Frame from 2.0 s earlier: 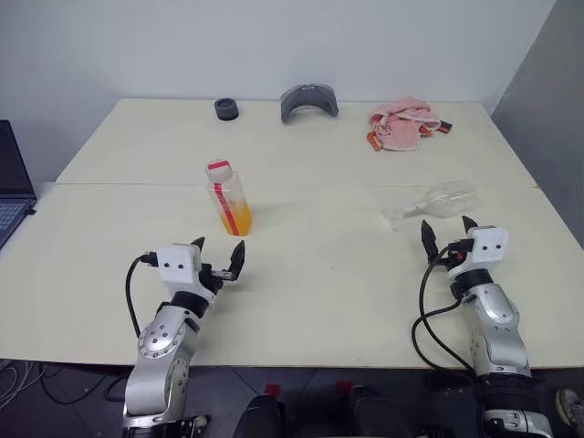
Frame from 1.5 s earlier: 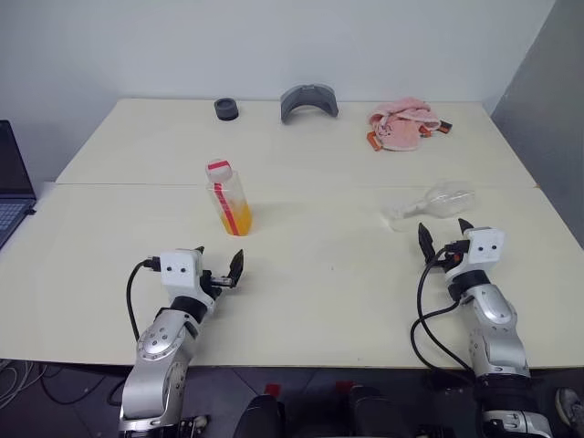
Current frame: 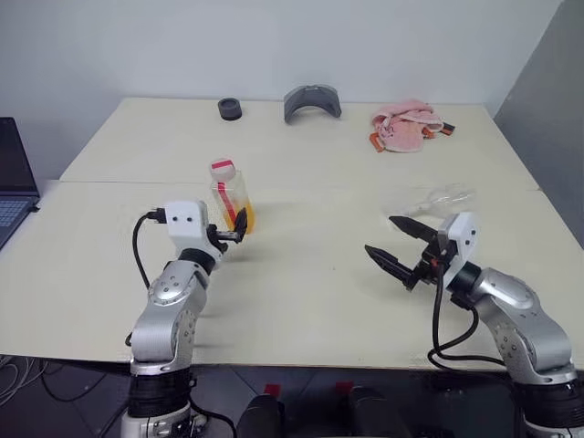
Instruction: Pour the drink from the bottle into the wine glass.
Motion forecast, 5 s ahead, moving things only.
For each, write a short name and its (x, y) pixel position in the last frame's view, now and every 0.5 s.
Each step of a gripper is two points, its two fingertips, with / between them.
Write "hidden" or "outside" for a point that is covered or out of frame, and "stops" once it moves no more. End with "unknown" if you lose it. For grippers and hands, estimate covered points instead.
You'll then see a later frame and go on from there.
clear bottle with orange drink: (231, 200) (231, 200) (231, 200) (231, 200) (233, 199) (238, 201) (266, 209) (330, 224) (346, 235) (344, 236) (339, 237)
white bottle cap with red stripe: (221, 169) (221, 169) (221, 169) (221, 169) (224, 168) (229, 169) (258, 177) (327, 189) (345, 204) (345, 207) (343, 210)
left gripper: (204, 206)/(245, 207) (212, 195)/(252, 196) (220, 183)/(260, 184) (222, 176)/(262, 177) (222, 175)/(257, 176) (223, 177)/(252, 178) (258, 184)/(282, 190) (341, 195)/(353, 211) (361, 216)/(368, 235) (360, 217)/(367, 236) (360, 219)/(363, 240)
right gripper: (364, 245)/(388, 217) (356, 249)/(379, 219) (348, 253)/(370, 221) (344, 250)/(364, 216) (344, 248)/(364, 215) (345, 248)/(365, 215) (351, 241)/(372, 209) (364, 226)/(389, 194) (327, 218)/(354, 184) (322, 212)/(346, 187) (324, 219)/(334, 195)

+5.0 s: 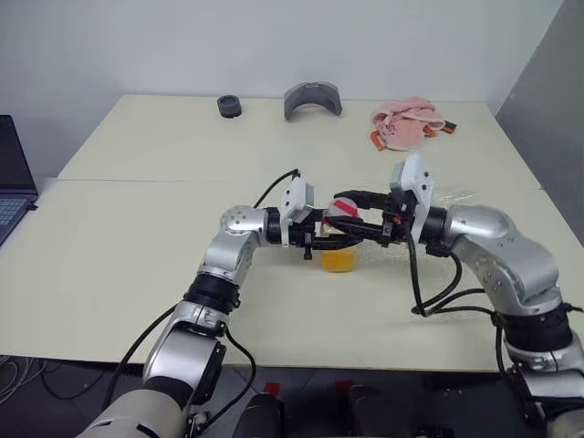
clear bottle with orange drink: (339, 237) (336, 234) (336, 231) (337, 231) (336, 231) (337, 229) (338, 228) (336, 228) (328, 226) (326, 227) (323, 228)
white bottle cap with red stripe: (343, 210) (339, 205) (341, 203) (342, 203) (340, 205) (342, 202) (343, 201) (343, 200) (338, 197) (335, 198) (332, 199)
left gripper: (360, 219)/(363, 240) (355, 216)/(360, 235) (355, 213)/(360, 232) (356, 213)/(361, 232) (355, 213)/(360, 232) (357, 212)/(362, 230) (358, 211)/(363, 229) (356, 210)/(361, 229) (350, 208)/(353, 228) (347, 209)/(350, 229) (344, 210)/(348, 229)
right gripper: (324, 219)/(334, 195) (323, 214)/(344, 179) (320, 209)/(344, 184) (321, 202)/(341, 187) (317, 208)/(338, 188) (314, 207)/(345, 186) (318, 203)/(350, 183) (323, 201)/(344, 186) (319, 206)/(335, 182) (324, 203)/(347, 176) (330, 199)/(358, 169)

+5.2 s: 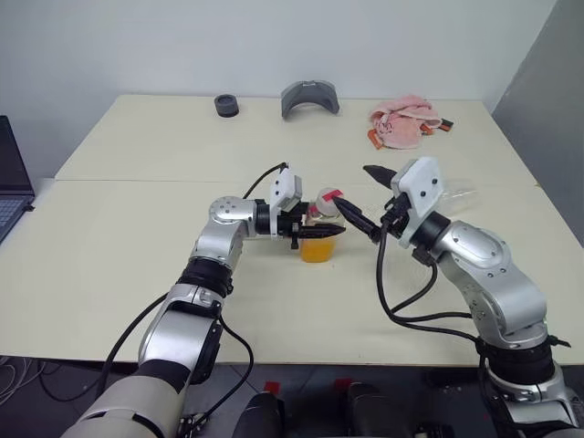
clear bottle with orange drink: (322, 228) (323, 225) (325, 223) (325, 222) (324, 221) (322, 221) (324, 222) (326, 224) (324, 222) (317, 217) (321, 218)
white bottle cap with red stripe: (330, 200) (330, 195) (331, 192) (332, 191) (330, 190) (328, 190) (332, 191) (334, 193) (333, 191) (325, 186) (328, 187)
left gripper: (343, 210)/(347, 229) (343, 206)/(348, 225) (344, 204)/(349, 223) (343, 202)/(349, 221) (341, 201)/(347, 220) (339, 201)/(345, 219) (342, 202)/(348, 221) (345, 203)/(350, 223) (343, 202)/(348, 221) (335, 196)/(341, 215) (338, 197)/(344, 216)
right gripper: (332, 197)/(362, 167) (327, 197)/(357, 169) (321, 197)/(352, 169) (317, 195)/(348, 169) (316, 191)/(346, 163) (314, 190)/(344, 160) (317, 194)/(348, 164) (322, 198)/(352, 169) (329, 200)/(359, 175) (326, 196)/(357, 177) (306, 202)/(336, 178)

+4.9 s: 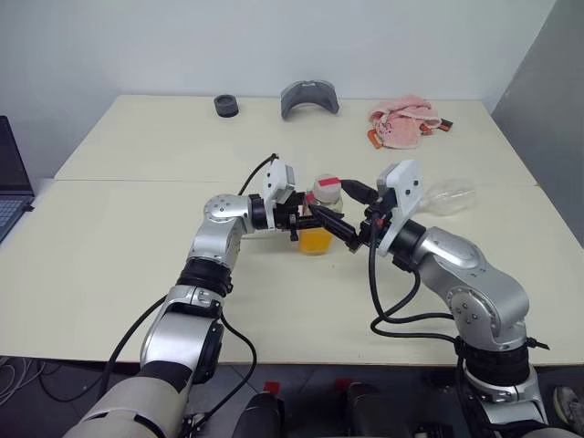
clear bottle with orange drink: (320, 218) (322, 219) (325, 222) stops
left gripper: (338, 197)/(344, 215) (340, 199)/(346, 217) (343, 202)/(349, 220) (348, 205)/(353, 224) (351, 202)/(356, 221) (350, 202)/(355, 221) stops
right gripper: (308, 204)/(339, 181) (300, 191)/(329, 170) (312, 196)/(327, 174) (312, 214)/(322, 177) (311, 202)/(333, 161) (321, 193)/(349, 158) (327, 201)/(354, 166) (311, 193)/(342, 156) (320, 191)/(351, 157) (329, 192)/(360, 159) (337, 193)/(369, 161)

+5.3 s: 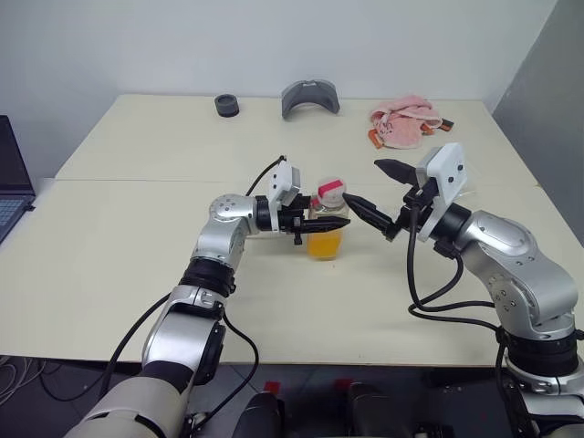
clear bottle with orange drink: (328, 221) (328, 221) (328, 221) (328, 221) (328, 221) (328, 221) (328, 221) (328, 221) (328, 220) (326, 215) (321, 206)
white bottle cap with red stripe: (332, 190) (332, 190) (332, 190) (332, 190) (333, 189) (333, 189) (333, 189) (334, 186) (335, 182) (370, 198) (453, 258)
left gripper: (346, 202)/(351, 221) (346, 202)/(351, 221) (346, 202)/(351, 221) (346, 202)/(351, 221) (346, 202)/(351, 221) (346, 202)/(351, 221) (346, 202)/(351, 221) (346, 202)/(351, 221) (345, 201)/(351, 220) (342, 195)/(349, 214) (335, 186)/(345, 202)
right gripper: (342, 194)/(374, 162) (337, 196)/(368, 164) (331, 198)/(361, 165) (325, 199)/(355, 165) (324, 195)/(356, 161) (321, 195)/(352, 162) (315, 198)/(345, 166) (318, 191)/(339, 170) (322, 184)/(337, 168) (357, 198)/(375, 184) (440, 254)/(465, 248)

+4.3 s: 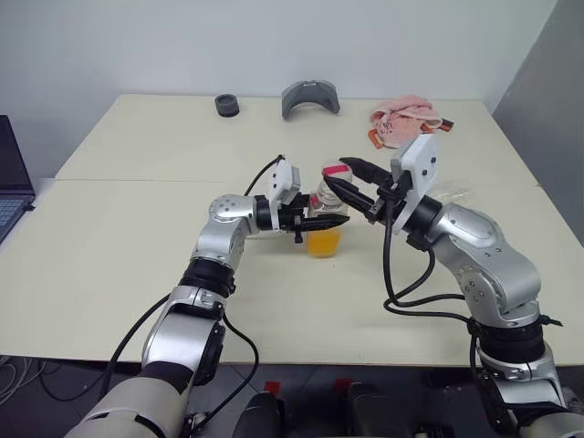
clear bottle with orange drink: (328, 219) (323, 210) (302, 194) (218, 174) (182, 175) (186, 180) (183, 181) (180, 182) (189, 175) (199, 173) (201, 175)
white bottle cap with red stripe: (337, 173) (420, 234) (469, 271) hidden (470, 273) stops
left gripper: (345, 199)/(350, 218) (338, 190)/(346, 207) (310, 174)/(324, 187) (210, 152)/(233, 157) (170, 153)/(203, 155) (177, 163)/(214, 166) (174, 169)/(212, 173) (172, 172)/(203, 174) (179, 163)/(207, 166) (183, 162)/(214, 164) (183, 171)/(218, 174)
right gripper: (323, 176)/(339, 159) (407, 232)/(429, 223) (456, 263)/(489, 252) (358, 238)/(389, 210) (277, 228)/(299, 192) (267, 232)/(290, 196) (270, 233)/(294, 200) (271, 235)/(295, 203) (273, 232)/(297, 199) stops

